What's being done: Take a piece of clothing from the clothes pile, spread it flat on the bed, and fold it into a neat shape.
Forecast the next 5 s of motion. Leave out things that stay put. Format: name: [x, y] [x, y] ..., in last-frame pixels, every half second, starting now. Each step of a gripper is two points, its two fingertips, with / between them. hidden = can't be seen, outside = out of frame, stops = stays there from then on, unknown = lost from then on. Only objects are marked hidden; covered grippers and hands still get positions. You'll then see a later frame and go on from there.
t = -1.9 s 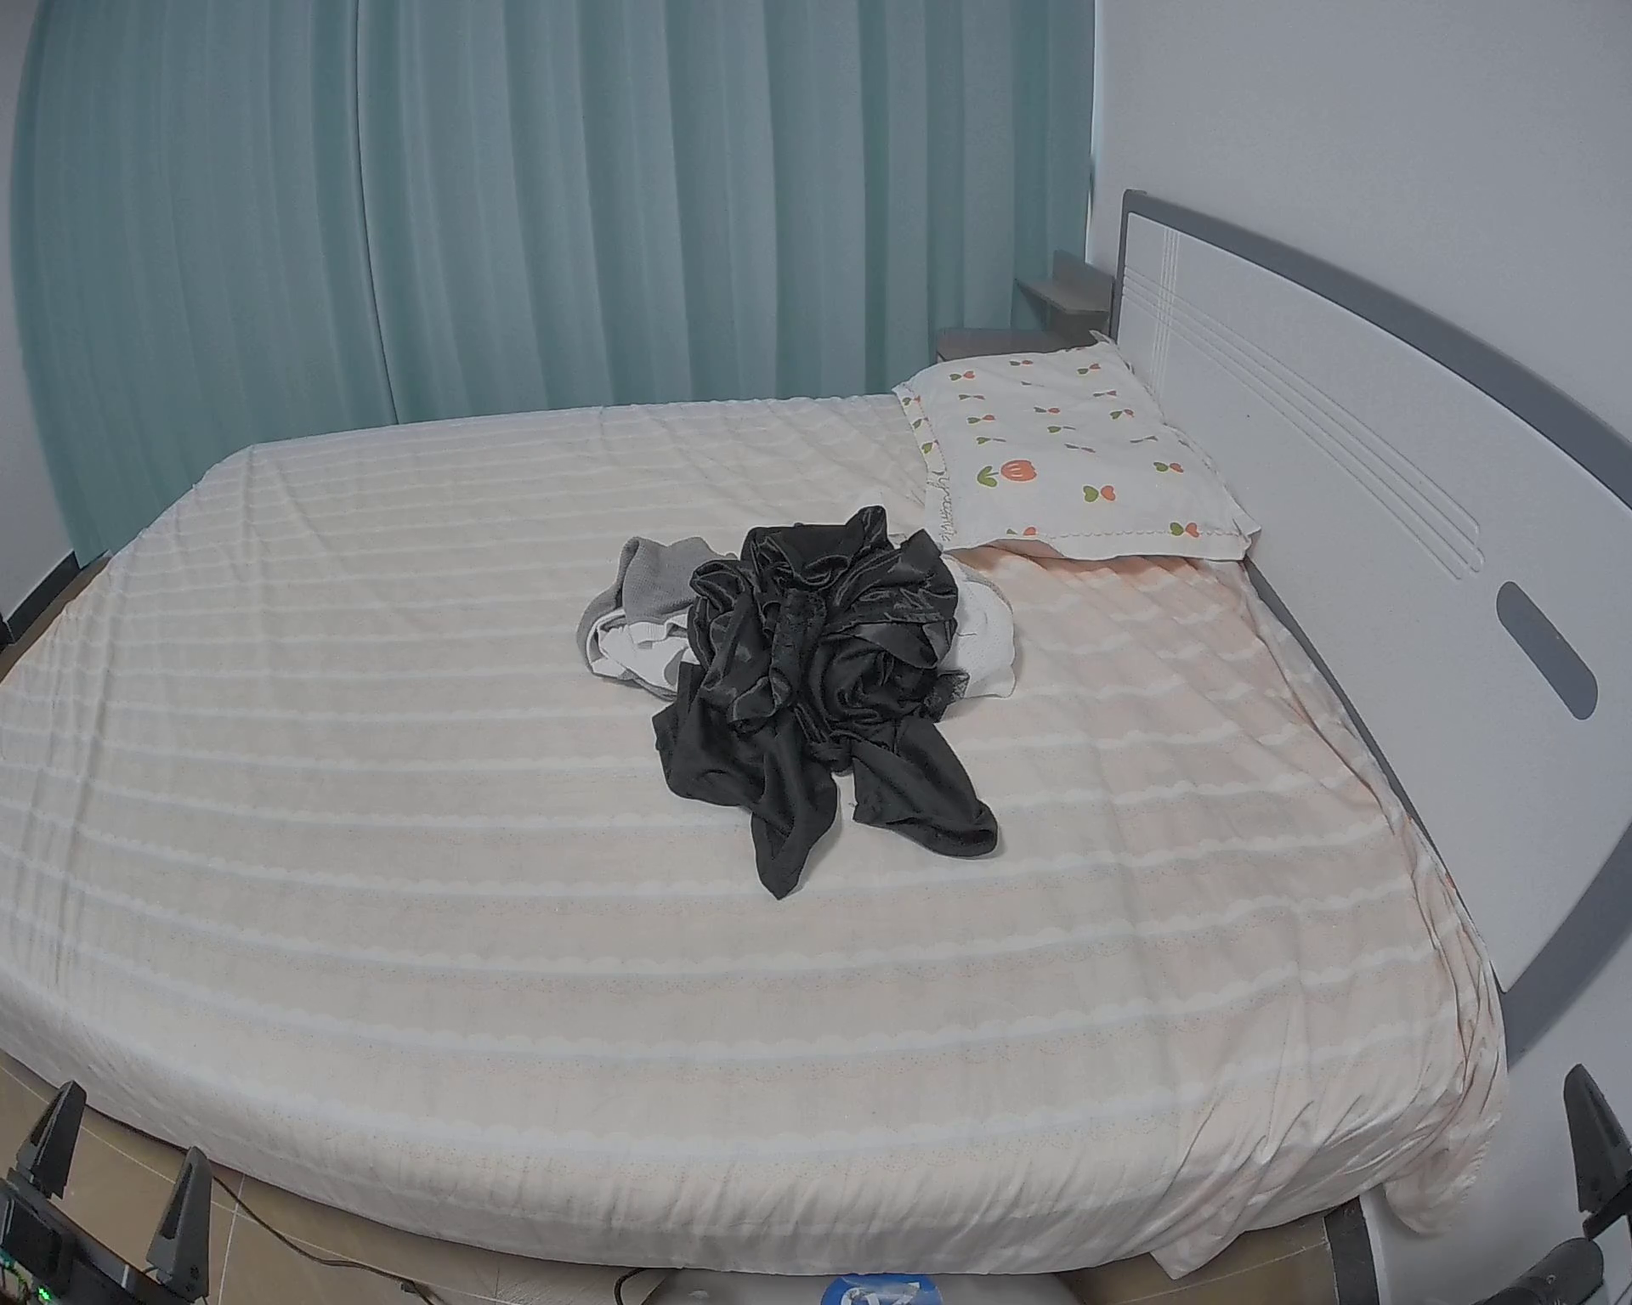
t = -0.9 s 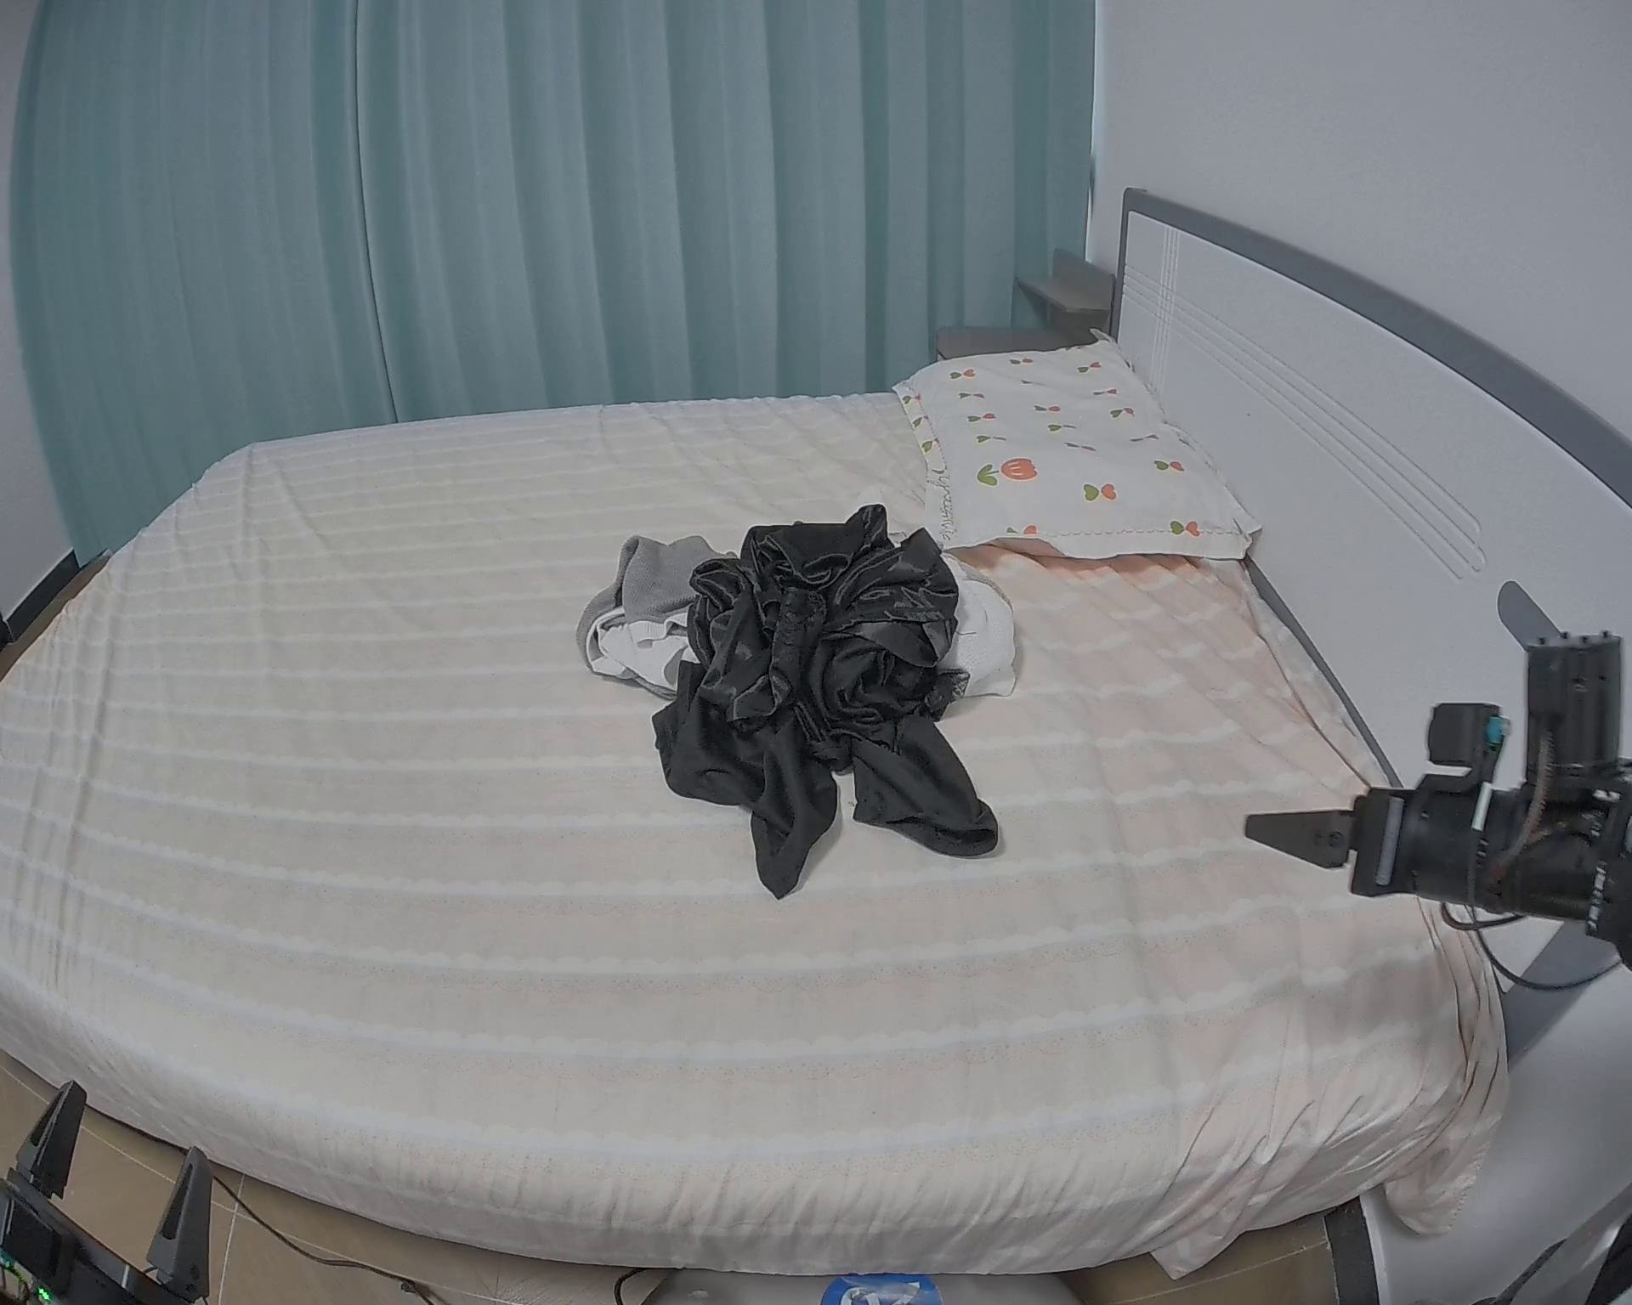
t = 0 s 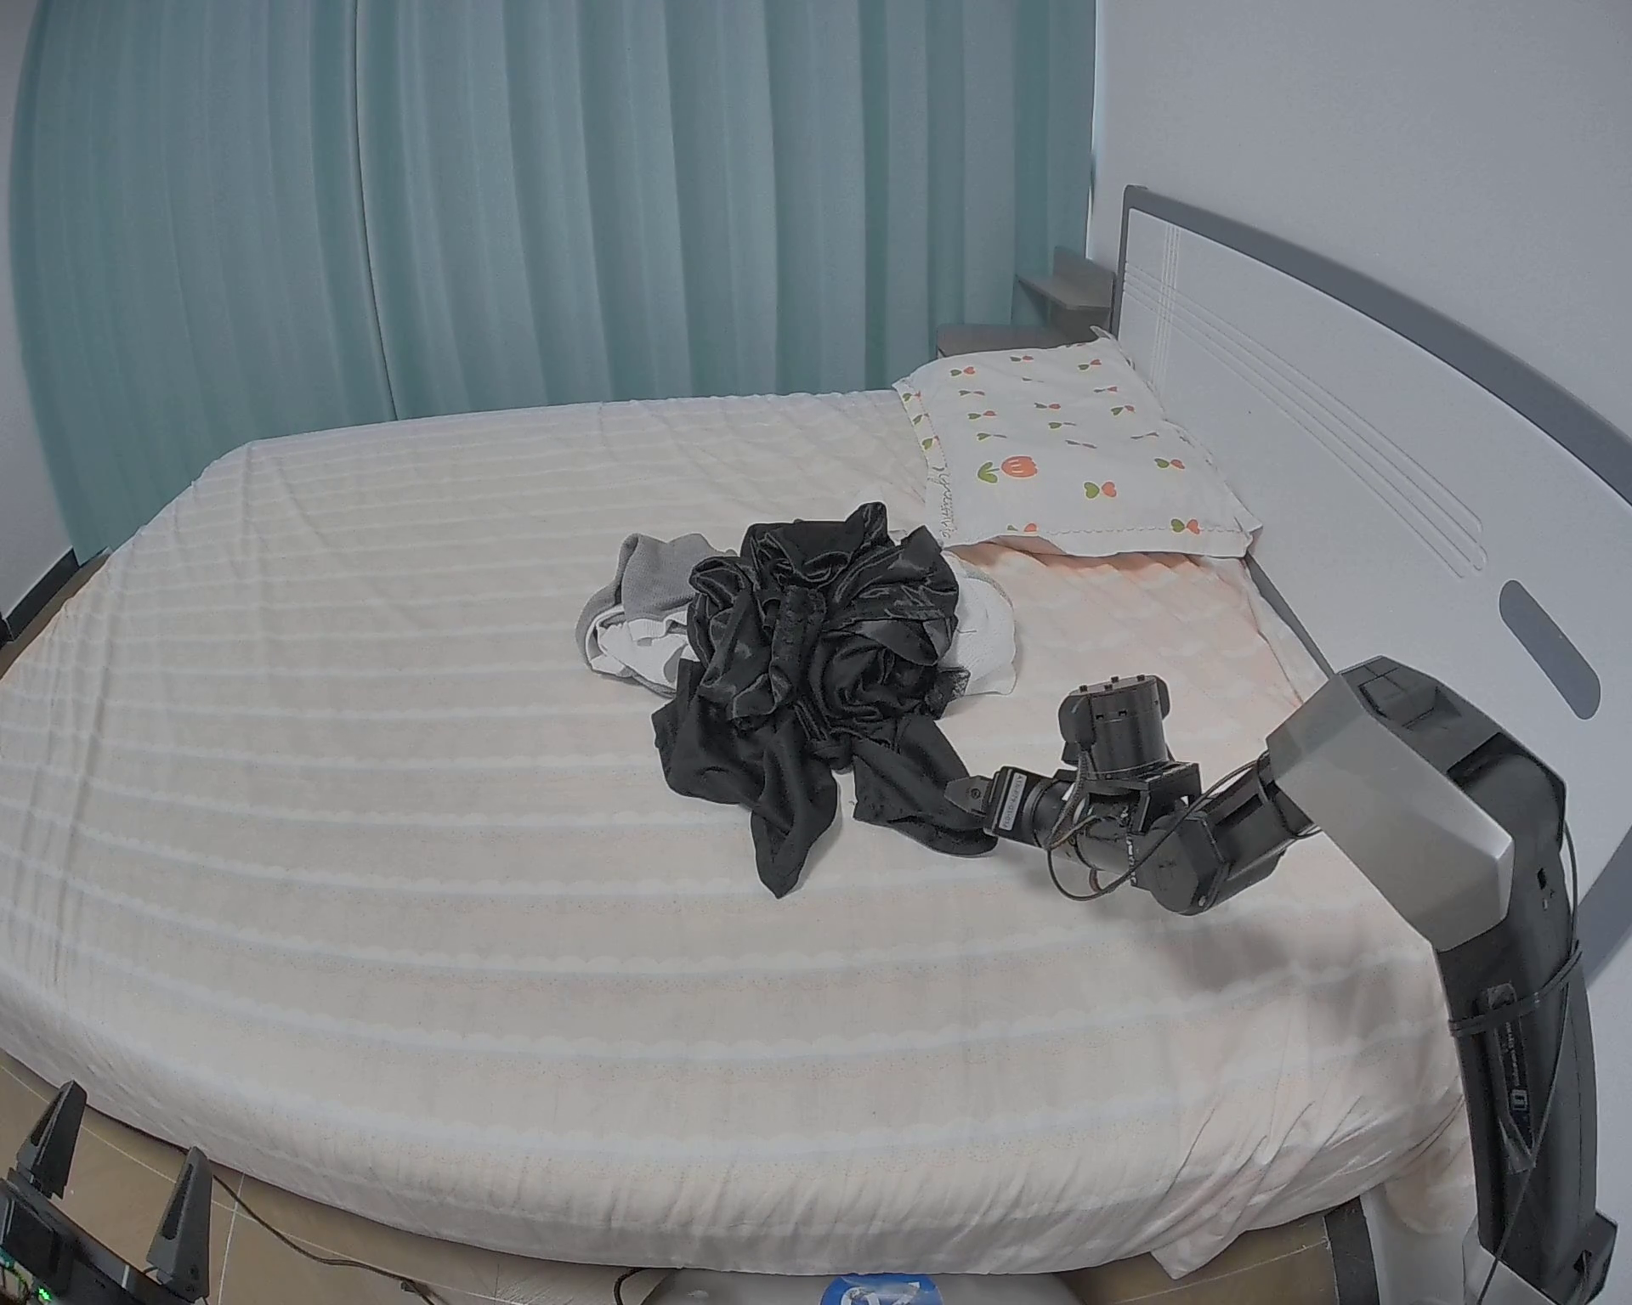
black T-shirt: [821, 719] [821, 719] [821, 720] [825, 726] [836, 739] [847, 748] [857, 756] [867, 765] [873, 769] stops
robot's left gripper: [80, 1087]/[197, 1152] [80, 1087]/[197, 1152] [80, 1087]/[197, 1152] [80, 1087]/[197, 1152] [83, 1085]/[206, 1160] [68, 979]/[172, 1038] [246, 892]/[362, 911] [517, 843]/[634, 816] [713, 842]/[816, 800] [744, 842]/[844, 803] [752, 850]/[824, 822]
robot's right gripper: [952, 780]/[1043, 809] [893, 772]/[985, 804] [904, 785]/[970, 807] [963, 823]/[969, 826] [1021, 864]/[1026, 867] [1042, 875]/[1047, 878] [1075, 874]/[1080, 878] [1114, 879]/[1120, 882] [1137, 876]/[1142, 880] [1142, 866]/[1148, 869] [1142, 859]/[1147, 863]

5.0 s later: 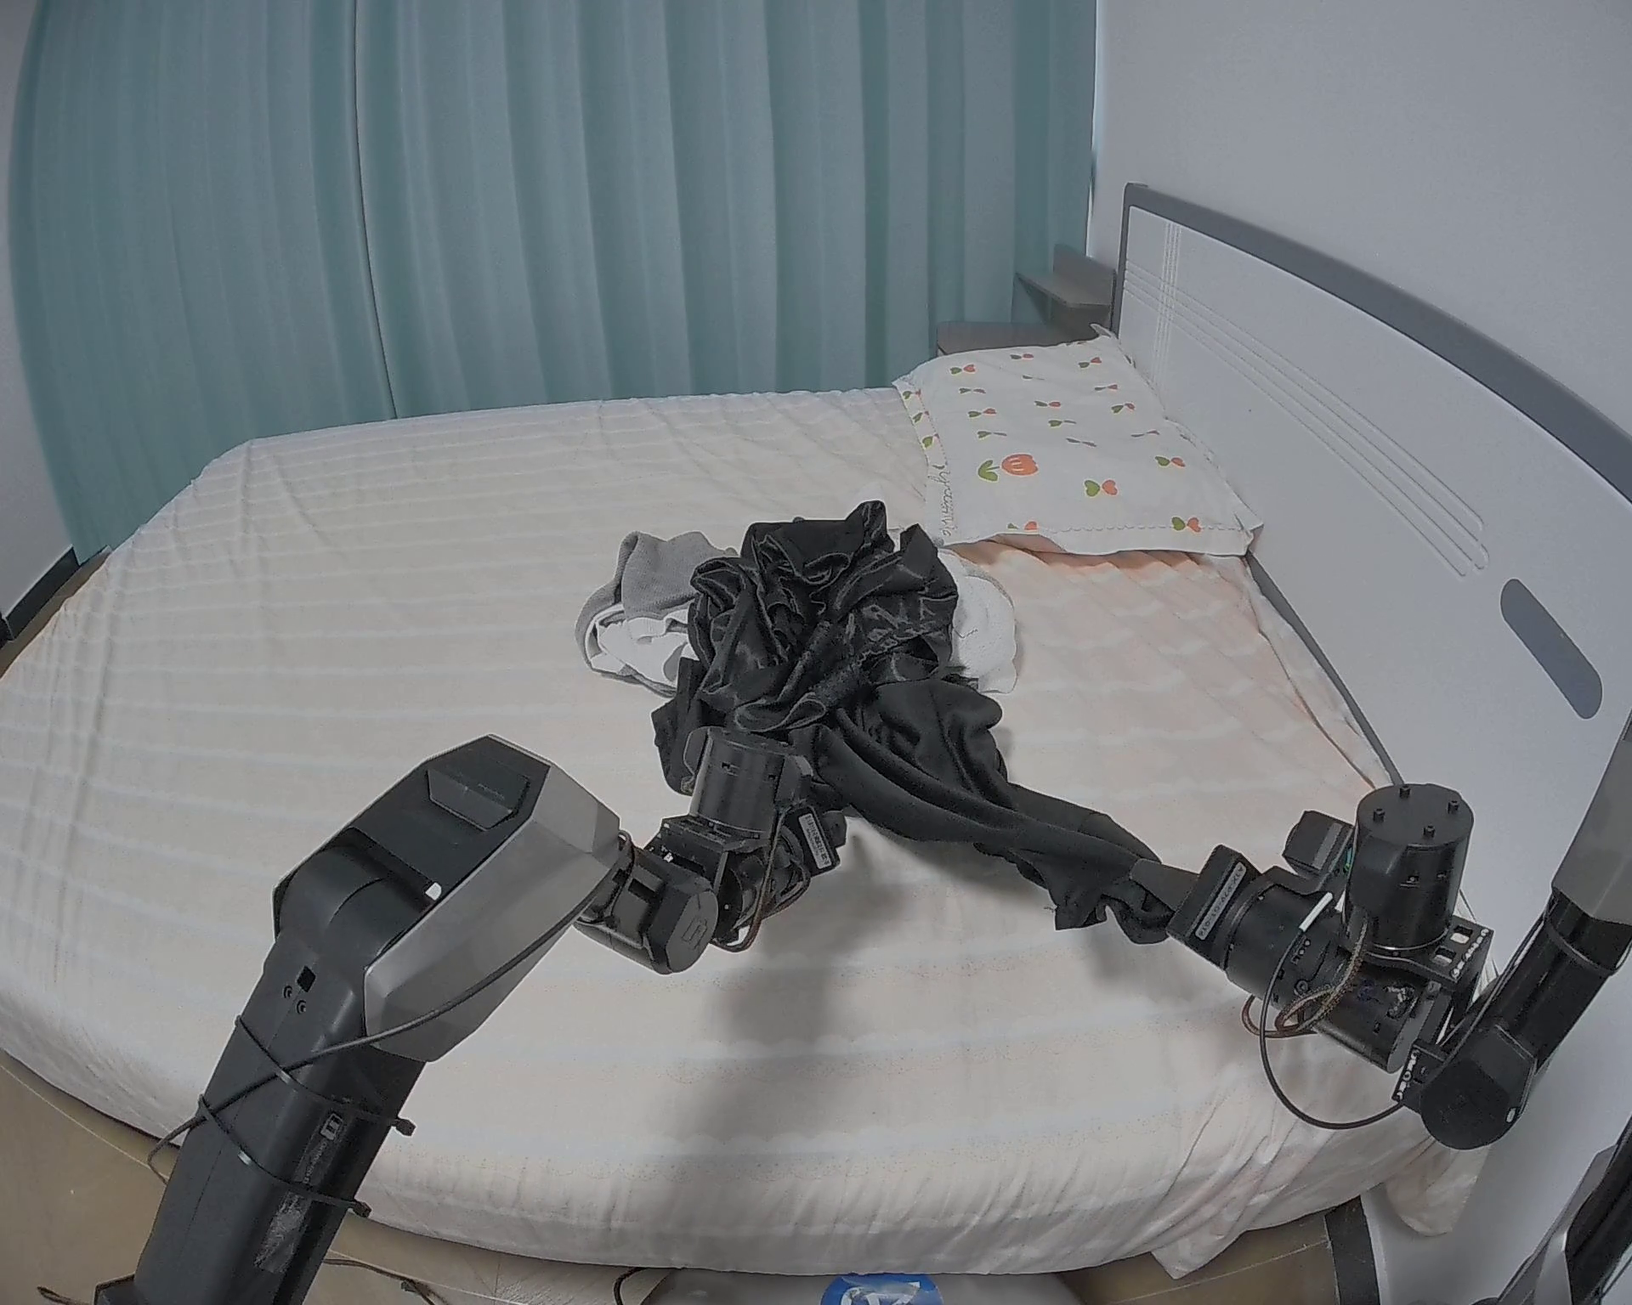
black T-shirt: [880, 775] [887, 777] [891, 757] [882, 807] [880, 829] [880, 838] [881, 845] [885, 844] [876, 859] [867, 870] [867, 878]
robot's left gripper: [752, 850]/[824, 822] [749, 819]/[755, 816] [637, 686]/[643, 681] [554, 744]/[559, 738] [572, 836]/[577, 830] [559, 859]/[563, 853] [548, 854]/[553, 847] [518, 828]/[522, 822] [493, 823]/[497, 816] [454, 802]/[457, 795] [440, 803]/[444, 796]
robot's right gripper: [1142, 859]/[1147, 863] [1147, 831]/[1151, 835] [1183, 615]/[1187, 621] [1198, 672]/[1201, 677] [1185, 719]/[1188, 724] [1186, 730]/[1190, 735] [1162, 750]/[1166, 755] [1163, 717]/[1167, 722] [1127, 698]/[1131, 702] [1121, 698]/[1126, 702] [1110, 680]/[1116, 683]

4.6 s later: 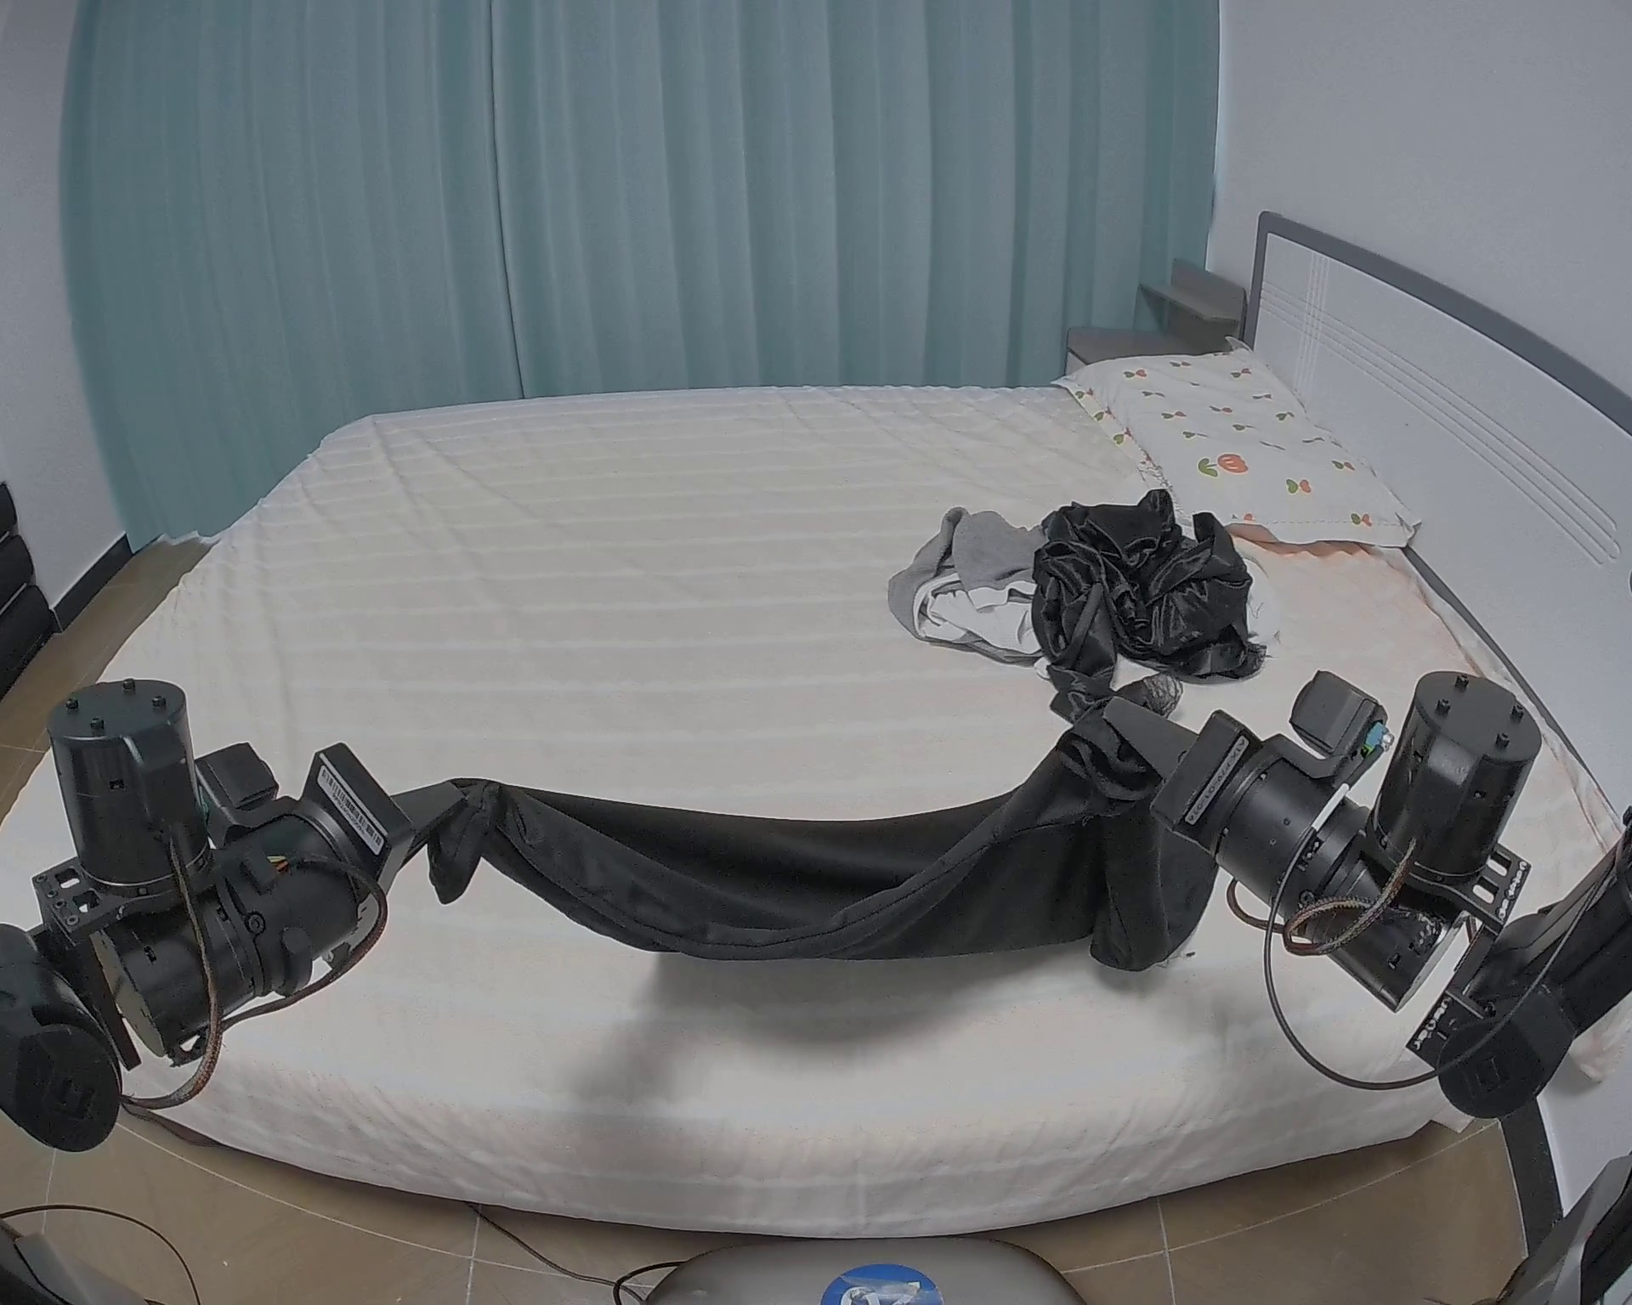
black T-shirt: [867, 872] [867, 879] [867, 892] [864, 908] [852, 864] [875, 725] [872, 711] [854, 792] [854, 879] [862, 928] [862, 928]
robot's left gripper: [447, 799]/[451, 792] [440, 803]/[444, 796] [444, 819]/[448, 812] [448, 863]/[452, 856] [366, 759]/[369, 751] [327, 486]/[330, 475] [442, 527]/[446, 518] [529, 611]/[532, 604] [562, 672]/[578, 641] [533, 740]/[581, 649] [528, 829]/[581, 735]
robot's right gripper: [1121, 694]/[1127, 698] [1109, 680]/[1114, 684] [1125, 698]/[1131, 702] [1162, 756]/[1168, 759] [1339, 586]/[1341, 591] [1418, 95]/[1420, 106] [1184, 235]/[1190, 241] [1121, 402]/[1126, 407] [1089, 512]/[1115, 530] [1082, 637]/[1165, 675] [1074, 709]/[1161, 737]

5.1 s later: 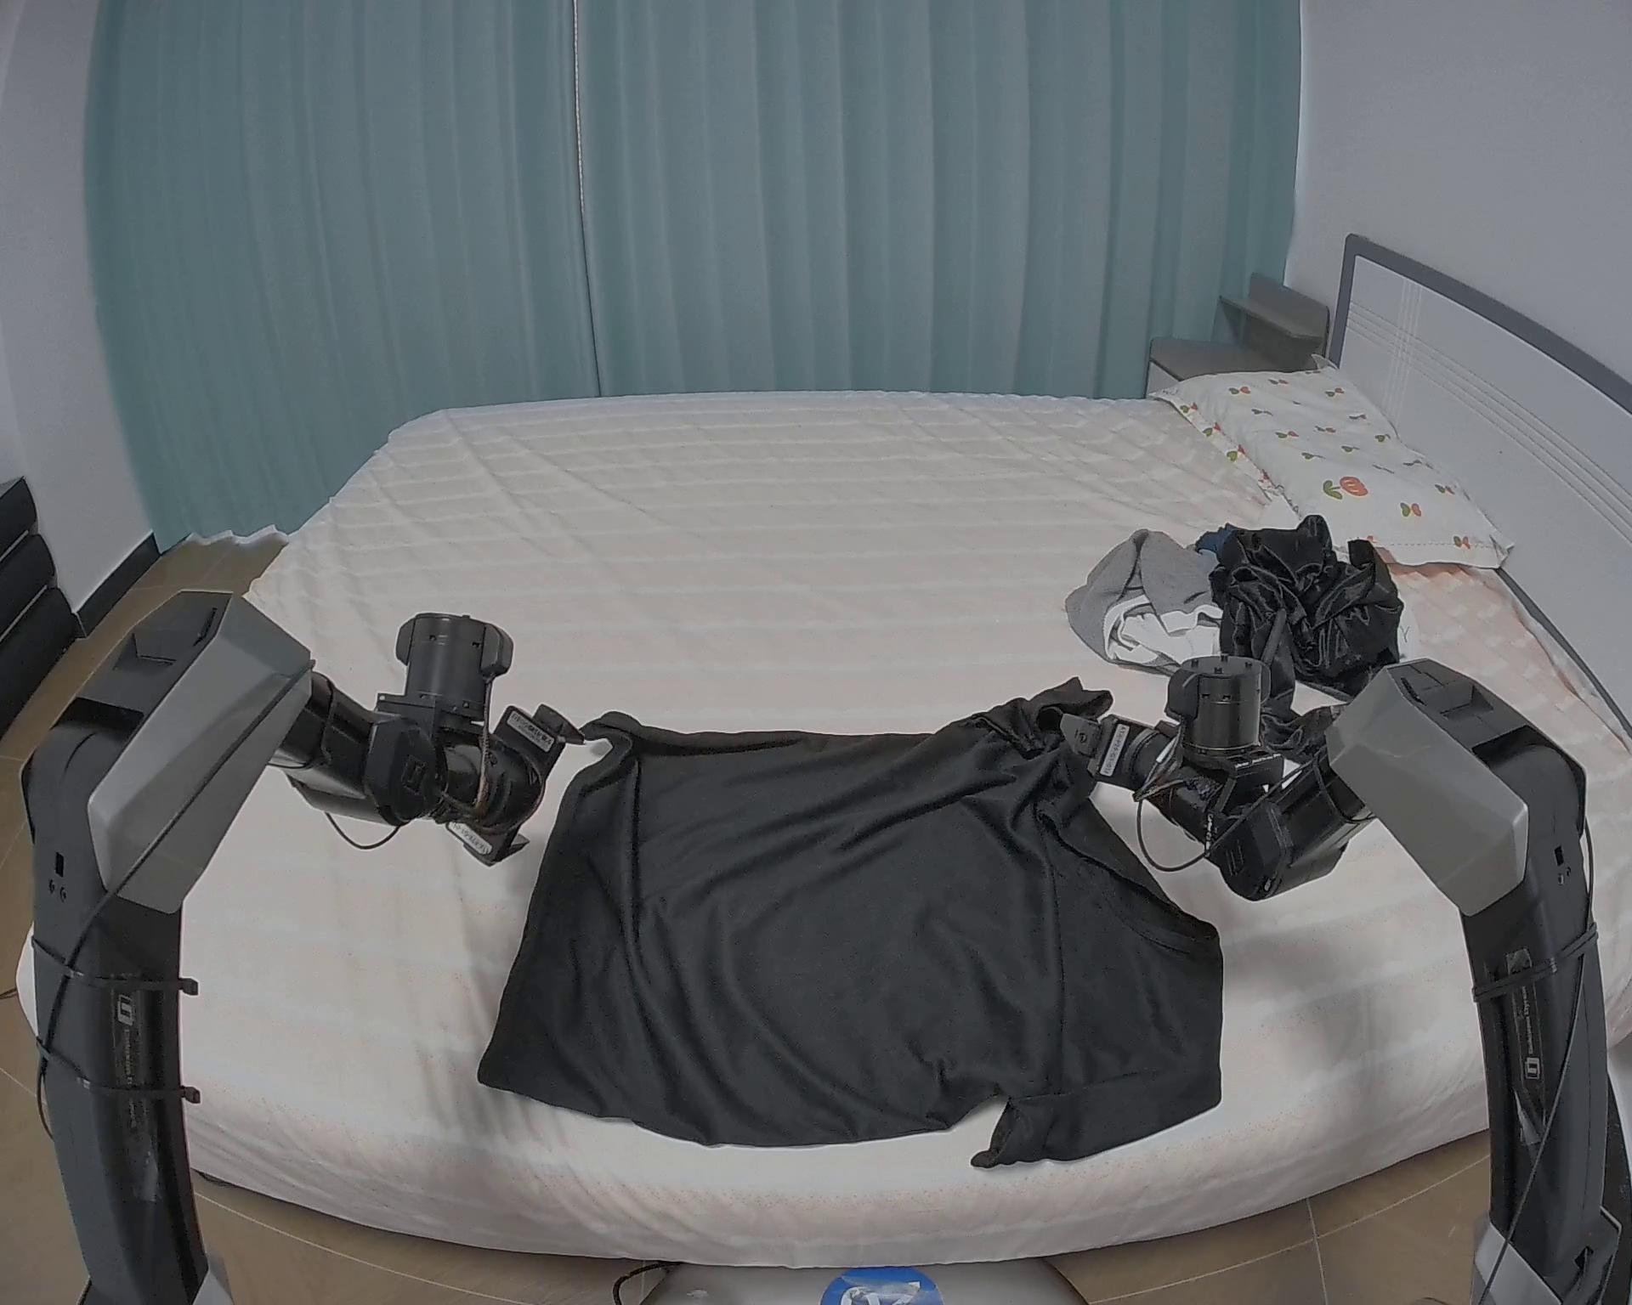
black T-shirt: [862, 928] [862, 928] [867, 925] [869, 922] [871, 919] [873, 909] [875, 887] [876, 865] stops
robot's left gripper: [525, 844]/[578, 749] [516, 878]/[564, 774] [514, 895]/[561, 791] [514, 913]/[563, 811] [513, 914]/[566, 813] [507, 961]/[569, 860] [495, 1004]/[564, 916] [503, 995]/[574, 913] [518, 970]/[523, 966] [482, 1004]/[486, 1000] [458, 995]/[462, 991]
robot's right gripper: [1068, 715]/[1155, 741] [1070, 763]/[1099, 770] [1154, 694]/[1158, 696] [1138, 699]/[1208, 728] [1179, 773]/[1251, 812] [1205, 843]/[1269, 905] [1168, 875]/[1227, 945] [1156, 906]/[1218, 972] [1151, 925]/[1213, 989] [1152, 927]/[1213, 990] [1157, 923]/[1191, 959]

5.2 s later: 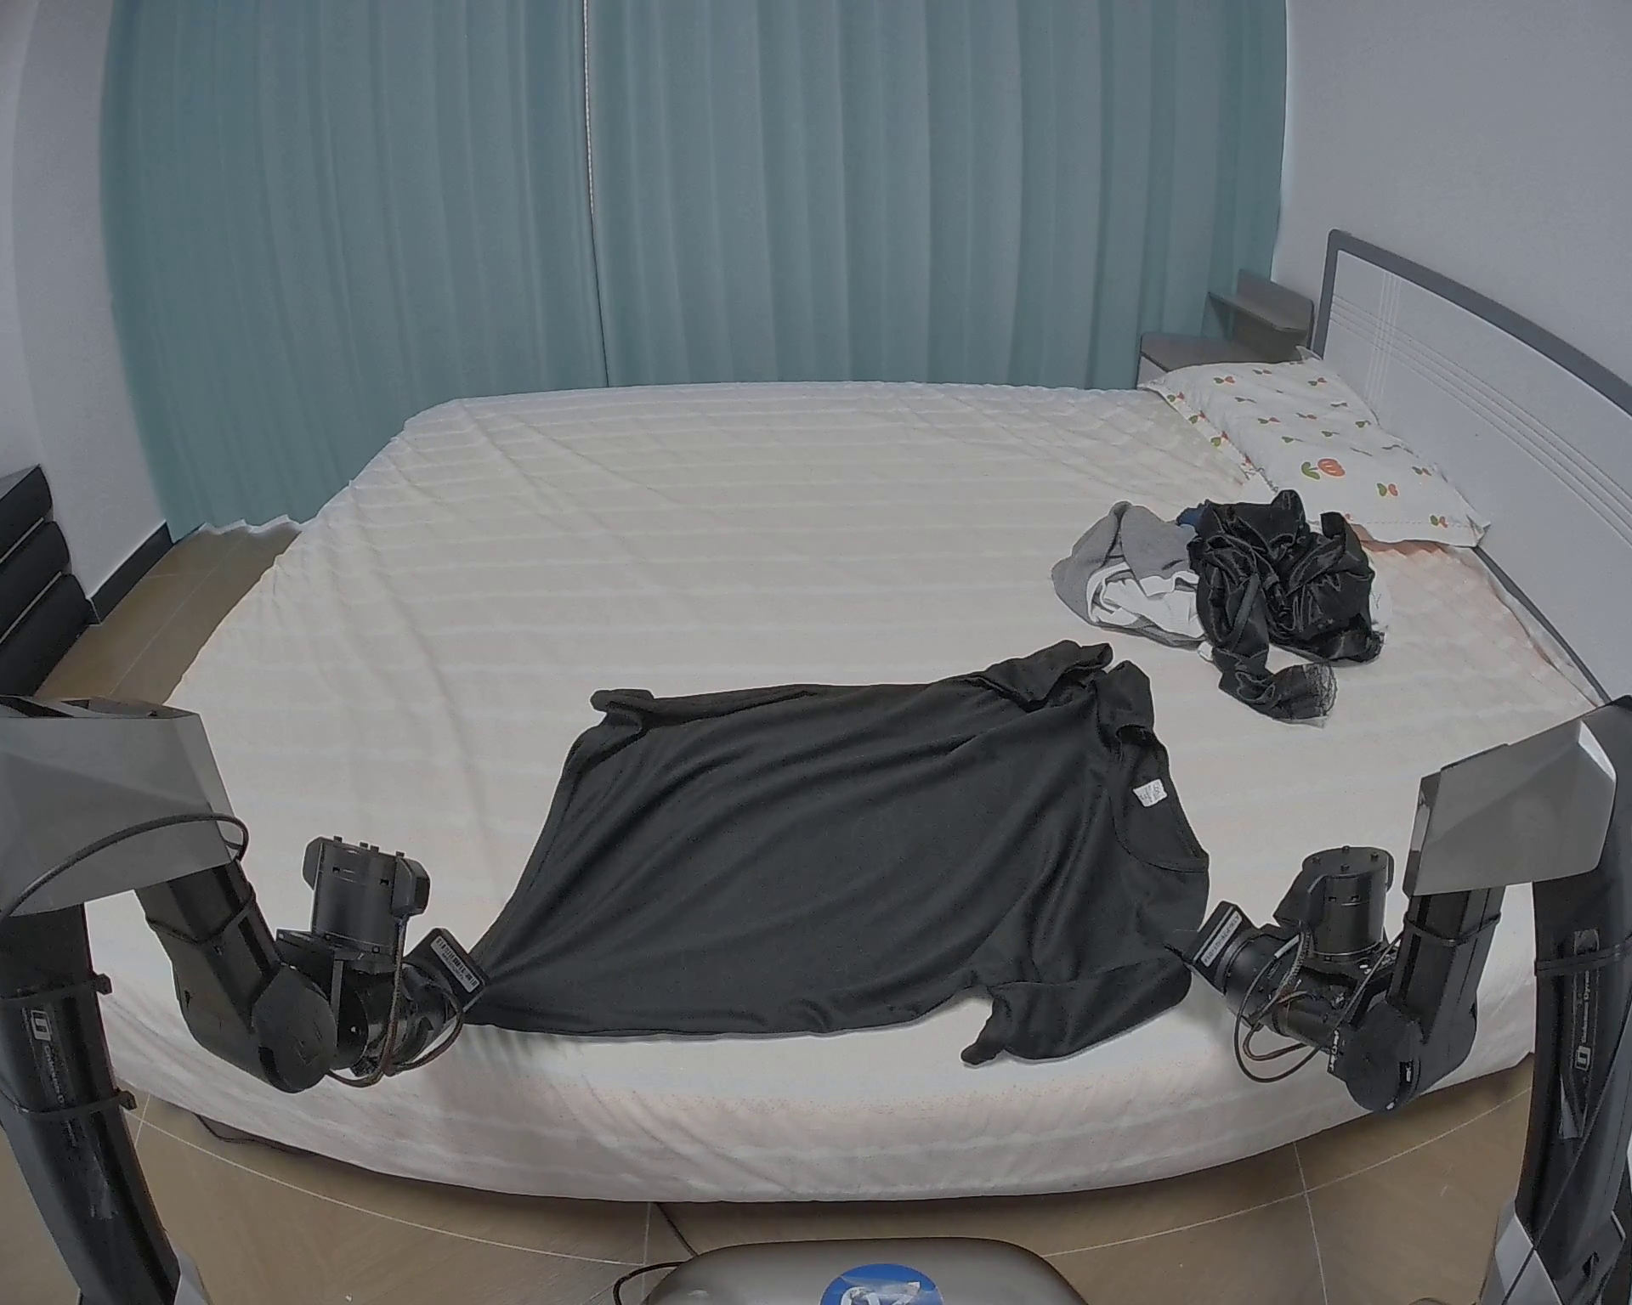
black T-shirt: [872, 856] [869, 852] [863, 840] [862, 830] [862, 828] [864, 832] [866, 835] [873, 858] [881, 885] [887, 908] [887, 912]
robot's left gripper: [457, 994]/[461, 989] [465, 967]/[469, 962] [464, 953]/[467, 949] [447, 932]/[450, 927] [433, 924]/[436, 919] [436, 926]/[439, 921] [438, 934]/[441, 929] [449, 949]/[453, 945] [457, 1023]/[462, 1020] [446, 1060]/[517, 1025] [435, 1006]/[520, 934]
robot's right gripper: [1176, 928]/[1180, 932] [1172, 846]/[1175, 850] [1142, 781]/[1150, 790] [1107, 789]/[1167, 841] [1083, 847]/[1149, 889] [1075, 892]/[1115, 913] [1140, 909]/[1144, 912] [1241, 947]/[1246, 950] [1285, 997]/[1291, 998] [1237, 965]/[1316, 990] [1215, 850]/[1270, 919]

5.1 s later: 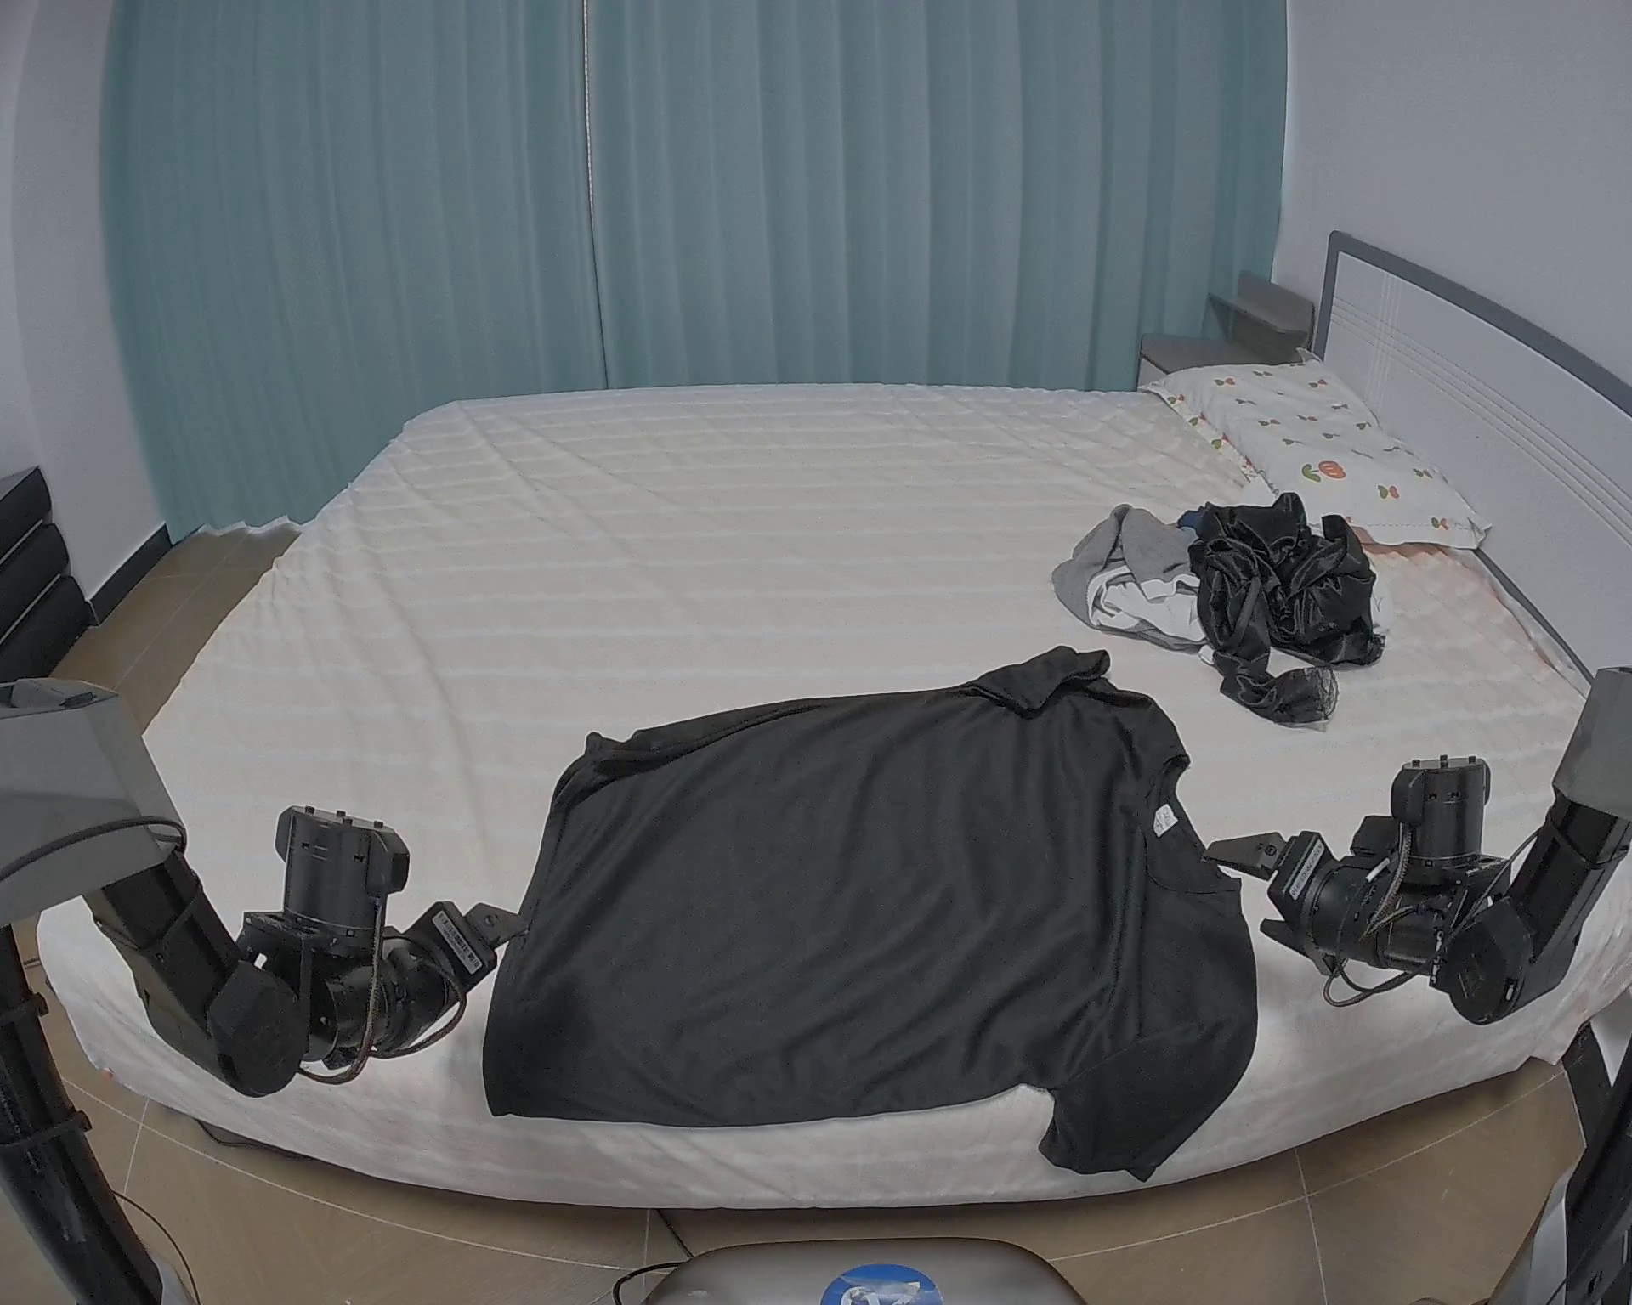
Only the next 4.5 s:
black T-shirt: [887, 912] [887, 938] [886, 963] [885, 989] stops
robot's left gripper: [439, 992]/[519, 915] [450, 980]/[521, 895] [466, 948]/[532, 860] [509, 839]/[577, 757] [544, 804]/[618, 739] [567, 829]/[641, 776] [570, 784]/[575, 781] [539, 767]/[543, 764] [517, 765]/[526, 757] [486, 792]/[544, 719]
robot's right gripper: [1211, 848]/[1263, 920] [1202, 872]/[1252, 946] [1187, 888]/[1239, 961] [1189, 896]/[1241, 968] [1191, 901]/[1244, 969] [1189, 908]/[1242, 974] [1186, 910]/[1240, 976] [1184, 913]/[1237, 979] [1183, 912]/[1237, 978] [1179, 871]/[1232, 937]

